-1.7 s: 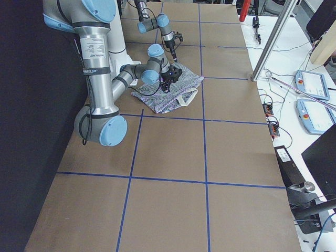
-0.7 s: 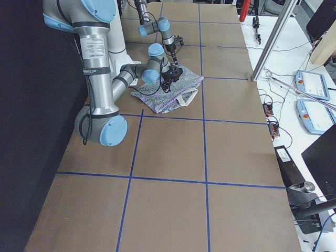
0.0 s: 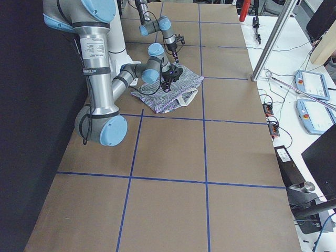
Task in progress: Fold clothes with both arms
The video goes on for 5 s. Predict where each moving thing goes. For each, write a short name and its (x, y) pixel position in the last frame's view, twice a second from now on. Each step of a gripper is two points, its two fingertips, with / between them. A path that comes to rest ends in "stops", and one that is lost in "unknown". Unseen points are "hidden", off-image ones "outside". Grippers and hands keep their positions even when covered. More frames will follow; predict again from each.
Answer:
striped shirt: (169, 88) (179, 82) (189, 75) (197, 70) stops
robot's left gripper: (178, 63)/(178, 63) (186, 58)/(186, 58) (210, 54)/(210, 54) (225, 54)/(225, 54) (216, 48)/(217, 50) (212, 46)/(213, 48) stops
robot's right gripper: (177, 80)/(170, 90) (178, 78)/(171, 88) (179, 76)/(172, 86) (180, 74)/(173, 85) (180, 69)/(174, 79) (173, 65)/(170, 74) (170, 69)/(169, 77) (169, 71)/(169, 78) (168, 74)/(169, 81) (167, 81)/(169, 88) (167, 77)/(169, 84)

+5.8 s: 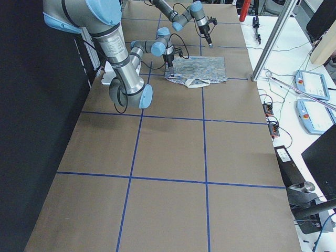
robot's right gripper: (171, 71)/(173, 77) (171, 75)/(172, 81) (172, 79)/(174, 85) (172, 84)/(175, 90) (178, 75)/(180, 82) (184, 73)/(186, 79) (186, 75)/(187, 82) (188, 79)/(189, 85) (189, 83)/(192, 90) (189, 77)/(190, 84) (181, 72)/(178, 79)

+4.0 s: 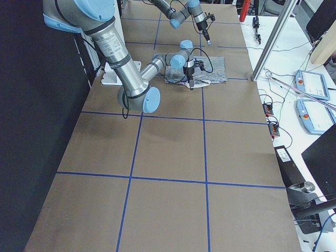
robot's left gripper: (209, 45)/(210, 46) (209, 45)/(210, 46) (209, 45)/(210, 46) (209, 45)/(210, 46) (209, 45)/(210, 46) (209, 45)/(210, 46) (209, 45)/(210, 46) (208, 44)/(209, 45) (192, 46)/(193, 47) (171, 52)/(173, 53) (165, 56)/(167, 57)
robot's right gripper: (189, 83)/(192, 90) (189, 76)/(190, 84) (181, 72)/(178, 79) (178, 75)/(175, 81) (177, 74)/(173, 81) (173, 76)/(169, 82) (171, 79)/(171, 80) (172, 76)/(171, 77) stops

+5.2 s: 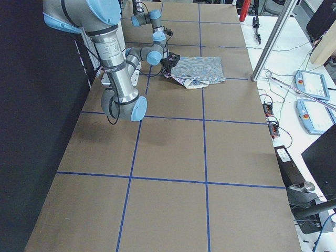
striped shirt: (195, 71) (195, 71) (194, 71) (189, 73) (185, 74) (189, 74) (193, 74) (197, 75) stops
robot's left gripper: (163, 57)/(165, 59) (162, 59)/(164, 61) (163, 60)/(163, 60) (163, 57)/(163, 57) (165, 45)/(165, 45) (191, 43)/(191, 43) (201, 53)/(201, 53) (213, 53)/(214, 54) (211, 52)/(213, 53) (204, 62)/(204, 62) (204, 67)/(204, 67)
robot's right gripper: (170, 76)/(170, 76) (170, 76)/(170, 76) (170, 76)/(169, 77) (167, 76)/(167, 76) (161, 70)/(161, 70) (185, 67)/(185, 67) (203, 74)/(202, 74) (216, 78)/(214, 81) (219, 71)/(214, 80) (213, 73)/(208, 82) (213, 74)/(207, 83)

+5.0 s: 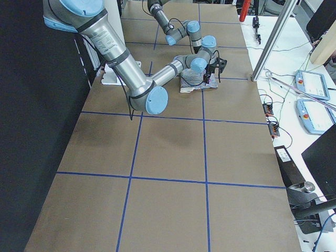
robot's left gripper: (204, 67)/(204, 67) (212, 66)/(212, 66) (221, 59)/(221, 59) (223, 37)/(223, 37) (222, 12)/(222, 12) outside outside outside/(187, 1) outside outside outside
robot's right gripper: (213, 74)/(207, 83) (211, 75)/(206, 85) (211, 78)/(205, 88) (218, 92)/(215, 104) (224, 121)/(225, 135) (210, 138)/(213, 155) (197, 146)/(200, 163) stops

